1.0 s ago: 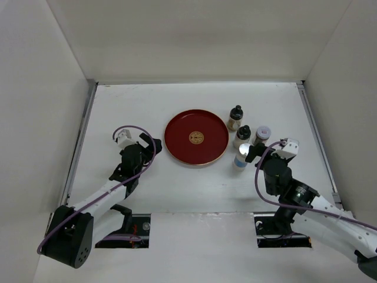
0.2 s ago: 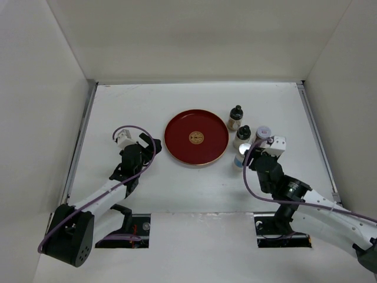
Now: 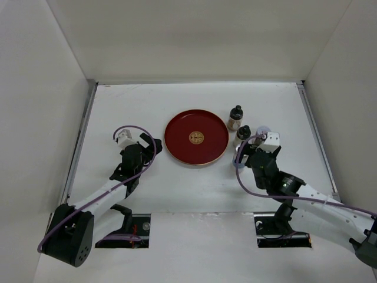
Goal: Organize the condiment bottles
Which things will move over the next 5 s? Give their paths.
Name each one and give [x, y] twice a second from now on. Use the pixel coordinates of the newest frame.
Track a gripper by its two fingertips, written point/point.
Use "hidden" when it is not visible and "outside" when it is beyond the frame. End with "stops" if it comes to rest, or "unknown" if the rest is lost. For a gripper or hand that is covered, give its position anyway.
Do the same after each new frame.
white bottle with blue label: [240, 157] [235, 160] [234, 162] [209, 134] [186, 122] [181, 120] stops
black-capped white bottle: [242, 137] [242, 137] [242, 137] [242, 137] [242, 137] [242, 137] [242, 137] [242, 137] hidden [204, 117] [202, 118]
robot's right gripper: [240, 147]/[261, 150] [234, 147]/[255, 148] [228, 155]/[245, 153] [209, 128]/[224, 126] [174, 113]/[187, 109] [182, 114]/[201, 110] [237, 130]/[258, 132] [235, 127]/[254, 129] [234, 130]/[248, 131] [202, 109]/[216, 108] [196, 109]/[215, 108]

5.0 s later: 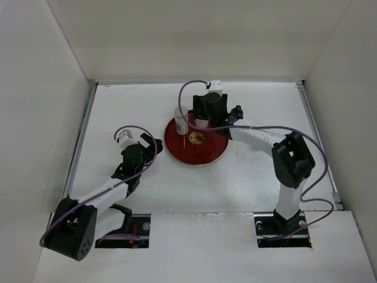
black-capped brown spice bottle: [235, 118] [235, 118] [235, 118] [223, 126] [213, 132] [214, 132] [214, 132] [214, 132] hidden [214, 132] [214, 132]
short jar with pale lid: hidden [262, 136] [262, 136] [262, 136] [262, 136] [262, 136] hidden hidden hidden hidden [195, 144]
robot's right gripper: [197, 108]/[216, 107] [229, 102]/[249, 105] [229, 113]/[243, 113] [209, 116]/[224, 115] [206, 127]/[226, 125] [255, 123]/[275, 129] [257, 134]/[270, 138] [236, 137]/[251, 139] [196, 147]/[210, 144] [185, 143]/[205, 137] [223, 142]/[243, 141]

